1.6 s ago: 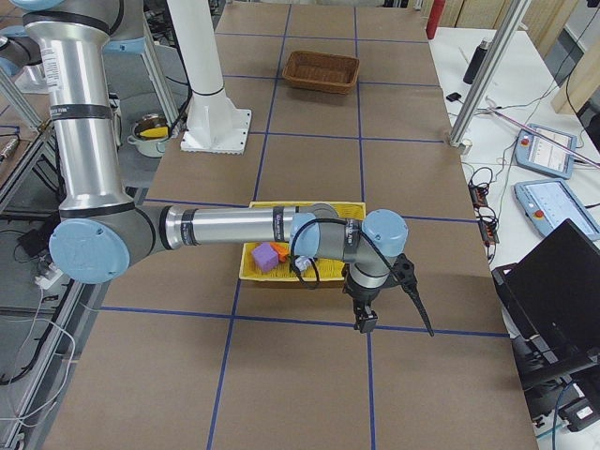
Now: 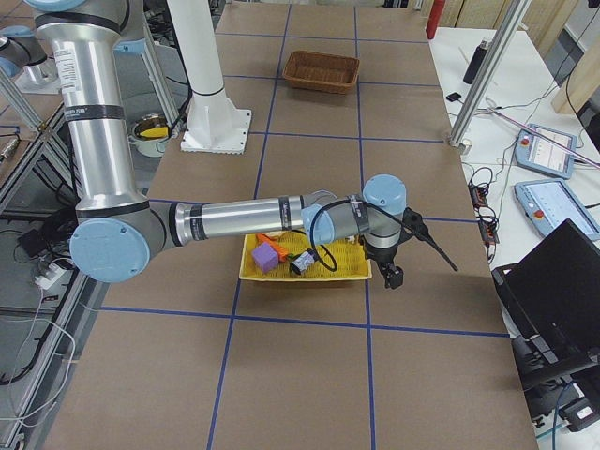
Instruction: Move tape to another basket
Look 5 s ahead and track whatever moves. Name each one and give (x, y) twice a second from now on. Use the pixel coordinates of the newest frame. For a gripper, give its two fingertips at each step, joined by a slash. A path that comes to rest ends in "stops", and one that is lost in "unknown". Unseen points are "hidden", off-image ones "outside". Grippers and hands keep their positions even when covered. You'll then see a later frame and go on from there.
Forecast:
yellow tape roll: hidden hidden (317, 228) (317, 229) (317, 230) (317, 231) (341, 203) (350, 167) (354, 129) (355, 98) (351, 90)
robot's left gripper: outside outside outside outside outside outside outside outside outside outside (363, 5)/(356, 7)
robot's right gripper: (369, 256)/(388, 282) (352, 217)/(368, 240) (329, 217)/(341, 239) (318, 229)/(328, 248) (319, 236)/(323, 243) (329, 230)/(332, 235) (351, 207)/(354, 212) (370, 169)/(374, 174) (367, 127)/(369, 132) (358, 104)/(359, 109) (351, 94)/(353, 98)

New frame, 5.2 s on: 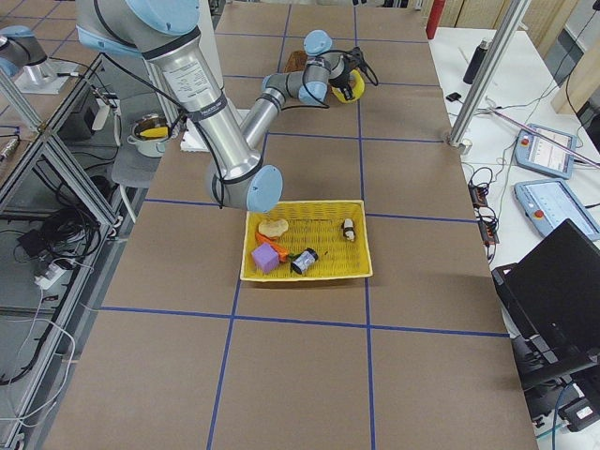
yellow tape roll: (349, 86) (346, 80) (344, 75) (342, 72) (341, 68) (340, 66) (340, 66) (337, 64) (335, 62) (331, 59) (327, 54)
robot's left gripper: (362, 14)/(354, 14) (353, 36)/(344, 33) (346, 46)/(336, 43) (344, 52)/(333, 49) (344, 54)/(333, 51) (341, 58)/(335, 56) (341, 60)/(335, 58) (342, 61)/(336, 60) (340, 60)/(336, 57) (337, 56)/(336, 53) (329, 47)/(329, 43)
robot's right gripper: (347, 91)/(349, 95) (342, 84)/(344, 88) (343, 78)/(345, 82) (341, 73)/(343, 77) (339, 70)/(341, 74) (337, 66)/(341, 74) (331, 59)/(339, 78) (335, 73)/(343, 92) (367, 113)/(372, 132) (392, 156)/(400, 175) (393, 209)/(404, 232)

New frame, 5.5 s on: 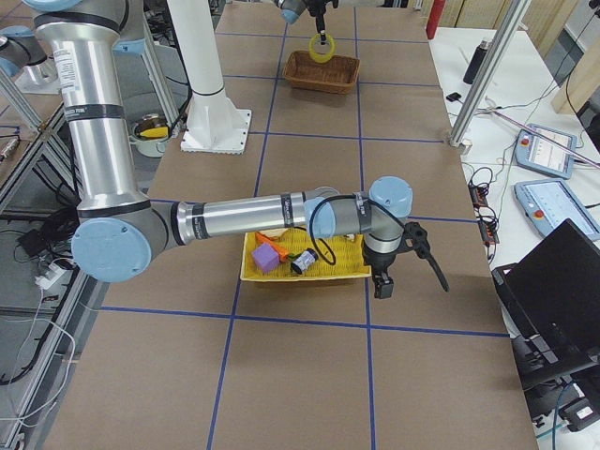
robot's left gripper: (323, 46)/(324, 43) (325, 50)/(325, 47) (326, 54)/(327, 51) (328, 53)/(327, 51) (339, 31)/(337, 30) (351, 11)/(348, 14) outside outside outside stops
robot's right gripper: (368, 264)/(379, 293) (346, 287)/(351, 320) (343, 288)/(348, 322) (344, 288)/(348, 322) (344, 287)/(349, 321) (344, 288)/(348, 322) (343, 289)/(348, 322) (343, 290)/(347, 323) stops

